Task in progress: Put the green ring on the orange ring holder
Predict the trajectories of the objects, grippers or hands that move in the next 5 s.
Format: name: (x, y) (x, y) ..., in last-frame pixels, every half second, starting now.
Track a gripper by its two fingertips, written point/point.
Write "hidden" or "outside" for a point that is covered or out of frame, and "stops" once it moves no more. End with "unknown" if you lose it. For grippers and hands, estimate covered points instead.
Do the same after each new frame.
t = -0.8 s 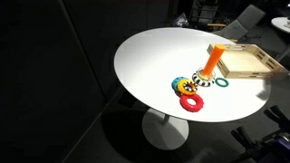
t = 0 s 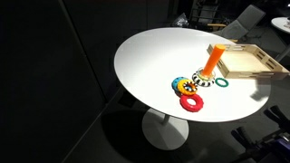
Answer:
gripper: outside outside (283, 49)/(273, 56) (276, 53)/(266, 60) (269, 57)/(260, 65) (257, 66)/(247, 73) (249, 72)/(239, 79) (245, 76)/(236, 83) (241, 77)/(232, 84) (233, 78)/(225, 85) (224, 76)/(217, 83)

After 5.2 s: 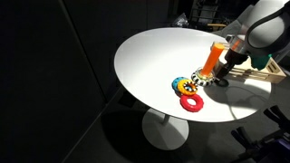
green ring: (222, 82) (222, 82) (222, 82) (222, 83) (223, 81) (226, 69) (227, 58) (226, 44) (223, 40) (219, 41) (217, 44)
gripper: (223, 76)/(216, 83) (223, 77)/(216, 84) (222, 77)/(216, 85) (222, 78)/(217, 86) (223, 78)/(218, 84) (226, 70)/(221, 76) (227, 54)/(221, 60) (227, 40)/(220, 45) (223, 37)/(216, 41) (219, 39)/(212, 42) (218, 40)/(211, 43)

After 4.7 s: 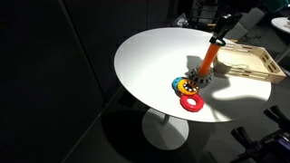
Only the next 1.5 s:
green ring: (218, 42) (217, 45) (216, 49) (215, 52)

